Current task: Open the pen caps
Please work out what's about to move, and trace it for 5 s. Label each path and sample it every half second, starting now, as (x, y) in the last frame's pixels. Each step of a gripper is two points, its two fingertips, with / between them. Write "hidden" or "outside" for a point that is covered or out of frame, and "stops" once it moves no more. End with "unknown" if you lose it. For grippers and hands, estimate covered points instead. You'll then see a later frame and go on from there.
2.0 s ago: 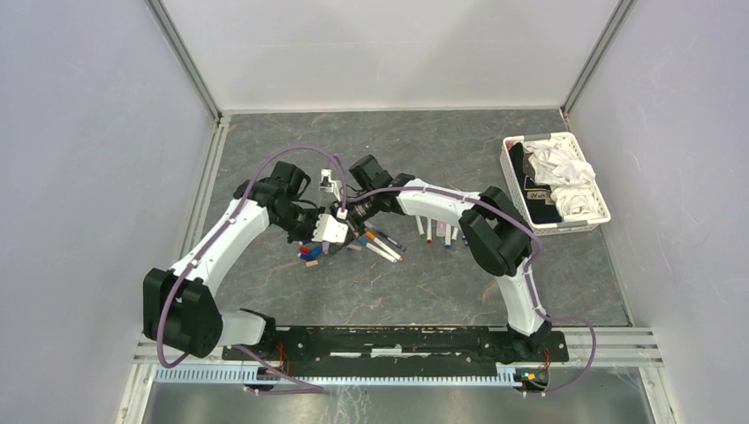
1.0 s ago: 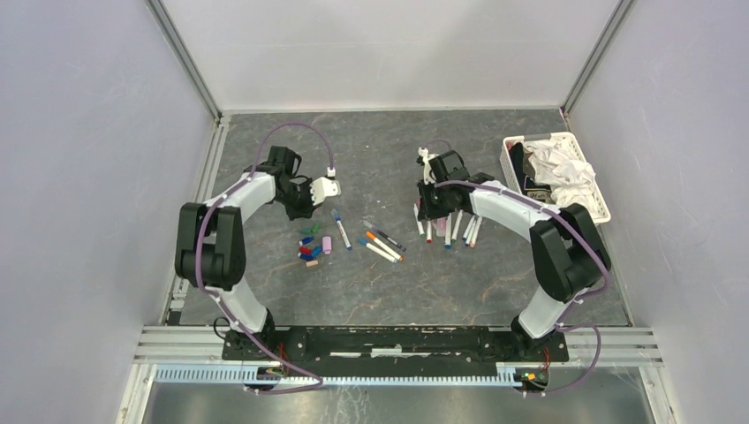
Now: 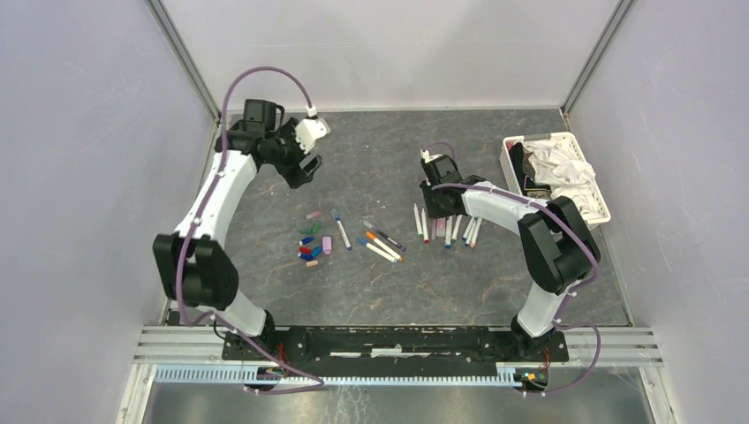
thin dark blue pen: (387, 239) (387, 239) (387, 239) (387, 239) (385, 234) (374, 215) (359, 235) (361, 240) (363, 240) (396, 229) (427, 217)
clear pen cap: (369, 225) (369, 225) (369, 225) (369, 224) (369, 218) (356, 201) (339, 226) hidden hidden hidden hidden
robot's left gripper: (298, 155)/(312, 179) (284, 144)/(308, 166) (280, 137)/(306, 157) (288, 150)/(312, 170) (293, 157)/(314, 179) (319, 193)/(328, 222) (335, 211)/(333, 238) (332, 235)/(332, 235) (329, 234)/(329, 234) (301, 218)/(301, 218) (307, 225)/(308, 227)
robot's right gripper: (431, 214)/(437, 213) (400, 217)/(405, 214) (386, 237)/(390, 234) (389, 239)/(392, 236) (390, 234)/(390, 234) (378, 216)/(378, 216) (358, 236)/(358, 236) (356, 242)/(357, 239) (348, 248)/(348, 248) (384, 250)/(384, 249) (427, 202)/(427, 202)

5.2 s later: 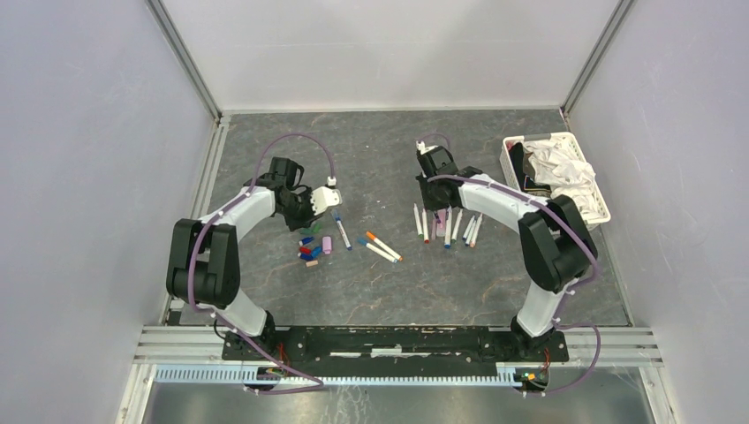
robot's left gripper: (308, 221)/(309, 225) (313, 210)/(316, 218) (312, 201)/(318, 216) (302, 192)/(315, 212) (289, 188)/(307, 209) (289, 193)/(306, 214) (293, 195)/(309, 215) (292, 192)/(309, 213) (295, 196)/(311, 216) (296, 206)/(311, 226) (301, 215)/(310, 238)
robot's right gripper: (431, 205)/(431, 205) (431, 207)/(433, 206) (428, 208)/(433, 207) (413, 208)/(421, 206) (388, 247)/(393, 242) (383, 249)/(387, 245) (375, 239)/(380, 235) (381, 241)/(384, 238) (380, 241)/(382, 241) (382, 243)/(383, 242) (380, 249)/(380, 248)

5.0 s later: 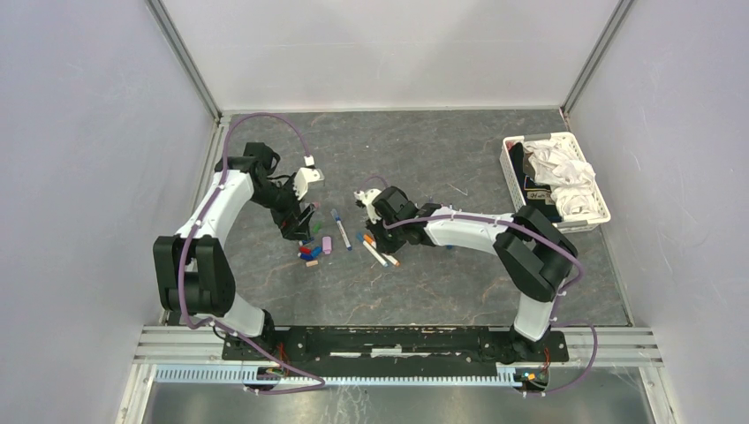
white marker with orange end: (383, 251) (369, 246) (350, 260) (347, 260) (351, 258) (364, 255) (406, 246) (426, 215) stops
orange pen cap: (367, 239) (349, 232) (328, 249) hidden hidden hidden hidden hidden (311, 245) stops
robot's left gripper: (301, 216)/(311, 239) (312, 218)/(312, 247) (331, 235)/(322, 261) (329, 250)/(326, 256) (329, 249)/(328, 252) (324, 238)/(323, 241) (311, 228)/(311, 231) (317, 237)/(317, 239) (316, 226)/(320, 238) (311, 191)/(322, 220) (293, 167)/(312, 196)
robot's right gripper: (380, 248)/(381, 247) (363, 244)/(364, 244) (345, 257)/(345, 257) (341, 258)/(341, 257) (334, 262)/(336, 261) (355, 263)/(355, 262) (397, 240)/(398, 239) (421, 205)/(423, 205) (433, 212)/(435, 212) (429, 210)/(438, 208) (394, 221)/(403, 216)

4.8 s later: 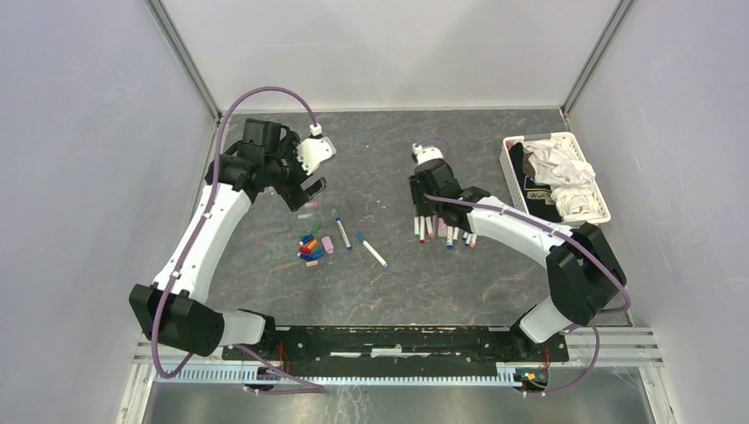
white marker with teal end: (373, 252) (373, 252) (373, 251) (370, 251) (355, 255) (348, 257) (351, 254) (375, 256) (402, 235) stops
teal pen cap: (360, 237) (360, 237) (360, 237) (353, 240) (335, 246) hidden hidden hidden hidden (307, 241) (307, 241)
robot's left gripper: (294, 167)/(312, 197) (297, 173)/(314, 202) (301, 187)/(316, 216) (312, 219)/(315, 252) (328, 232)/(324, 259) (331, 253)/(331, 255) (330, 252)/(330, 254) (301, 232)/(301, 234) (306, 240)/(306, 241) (307, 237)/(308, 245) (296, 189)/(304, 208)
robot's right gripper: (416, 204)/(425, 202) (377, 251)/(385, 244) (377, 255)/(381, 252) (374, 252)/(374, 252) (359, 261)/(359, 261) (353, 260)/(354, 258) (344, 263)/(344, 263) (375, 265)/(376, 264) (402, 236)/(403, 235) (407, 234)/(415, 229) (352, 224)/(367, 213)

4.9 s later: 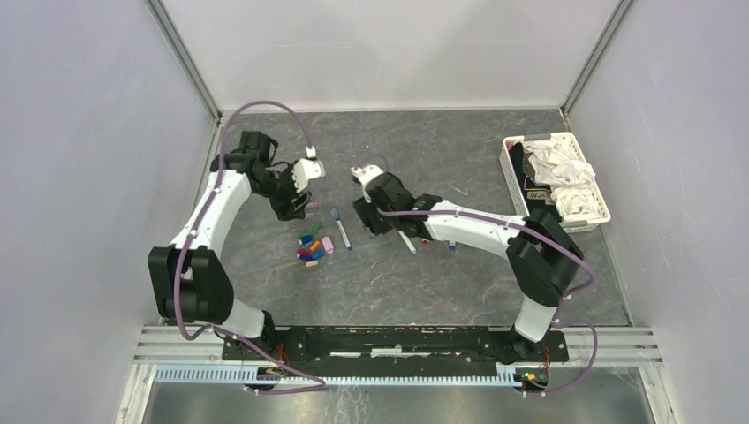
white marker with blue end: (343, 233) (343, 233) (345, 232) (341, 244) (334, 255) stops
blue pen cap: (336, 216) hidden (332, 220) (326, 235) hidden hidden hidden hidden hidden hidden hidden
robot's left gripper: (300, 198)/(306, 216) (282, 173)/(300, 199) (280, 172)/(300, 196) (298, 207)/(303, 240) (304, 226)/(300, 257) (307, 244)/(304, 253) (305, 252)/(305, 252) (306, 249)/(306, 250) (306, 246)/(303, 254) (304, 247)/(304, 248) (318, 245)/(318, 246)
robot's right gripper: (367, 226)/(382, 217) (343, 238)/(354, 229) (356, 237)/(356, 237) (349, 239)/(349, 239) (339, 262)/(339, 262) (332, 262)/(332, 262) (324, 263)/(326, 259) (303, 262)/(304, 261) (302, 262)/(303, 262) (303, 259)/(303, 259) (332, 257)/(333, 256)

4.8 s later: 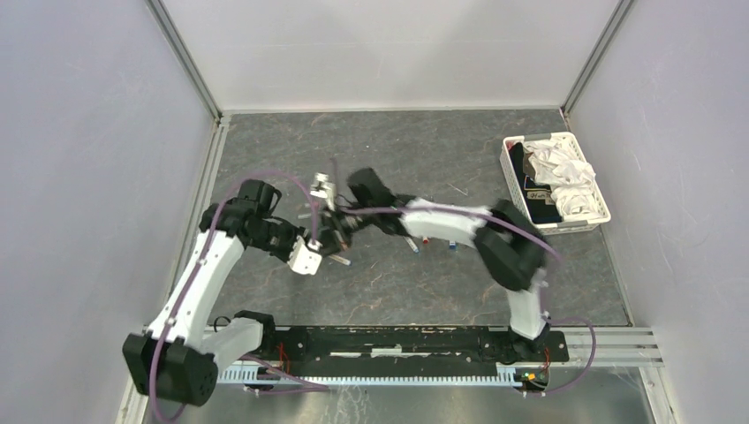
white marker with blue end: (332, 257) (328, 260) (324, 262) (326, 259) (331, 256) (329, 254) (328, 254) (326, 254) (321, 249) (330, 253) (371, 265)
robot's left gripper: (307, 243)/(307, 244) (317, 246)/(316, 247) (300, 249)/(299, 250) (304, 250)/(303, 251) (311, 236)/(305, 254) (312, 240)/(308, 249) (310, 243)/(310, 244) (310, 240)/(308, 245) (305, 240)/(305, 242) (301, 228)/(300, 230) (300, 228)/(300, 229)
robot's right gripper: (318, 260)/(318, 259) (333, 259)/(334, 257) (334, 269)/(339, 264) (319, 262)/(323, 257) (320, 267)/(320, 267) (315, 264)/(316, 263) (310, 261)/(311, 259) (306, 257)/(306, 257) (303, 255)/(303, 255) (301, 244)/(301, 244) (382, 291)/(382, 290)

